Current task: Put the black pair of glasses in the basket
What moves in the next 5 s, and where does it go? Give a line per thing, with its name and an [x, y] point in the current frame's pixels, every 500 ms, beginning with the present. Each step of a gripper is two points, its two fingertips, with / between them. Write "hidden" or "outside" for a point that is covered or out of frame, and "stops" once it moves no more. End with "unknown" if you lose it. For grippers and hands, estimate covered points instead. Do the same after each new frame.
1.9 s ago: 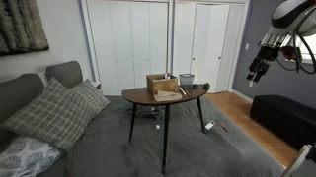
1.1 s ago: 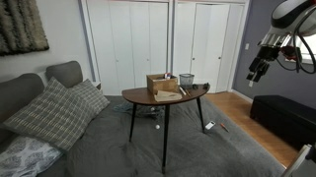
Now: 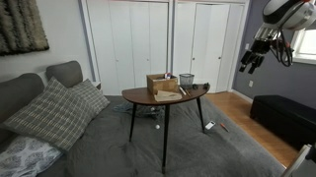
black glasses: [205, 87] [205, 87] [205, 87] [205, 87] [205, 87] [205, 87] [205, 87] [205, 87] [205, 86] [203, 83] [201, 78]
gripper: [249, 74]/[241, 72] [236, 66]/[225, 65] [226, 71]/[214, 70] [226, 70]/[214, 69] [219, 74]/[207, 73] [215, 79]/[204, 78] [215, 82]/[204, 80] [212, 85]/[202, 83] [207, 85]/[203, 84] [205, 84]/[204, 84] [202, 77]/[201, 76]

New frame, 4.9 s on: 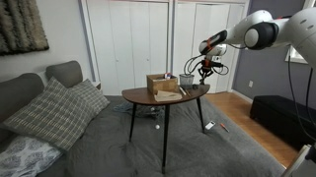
black glasses: [202, 81] [197, 71] [192, 64] [187, 65] [187, 67] [189, 71] [187, 76] [187, 78] stops
gripper: [203, 80]/[203, 80] [198, 65]/[197, 65] [194, 58]/[193, 58] [188, 60]/[187, 60] [188, 62]/[188, 62] [190, 66]/[189, 66] [188, 70]/[187, 70] [188, 71]/[186, 71] [190, 69]/[183, 67] [199, 58]/[189, 56] [220, 64]/[209, 64]

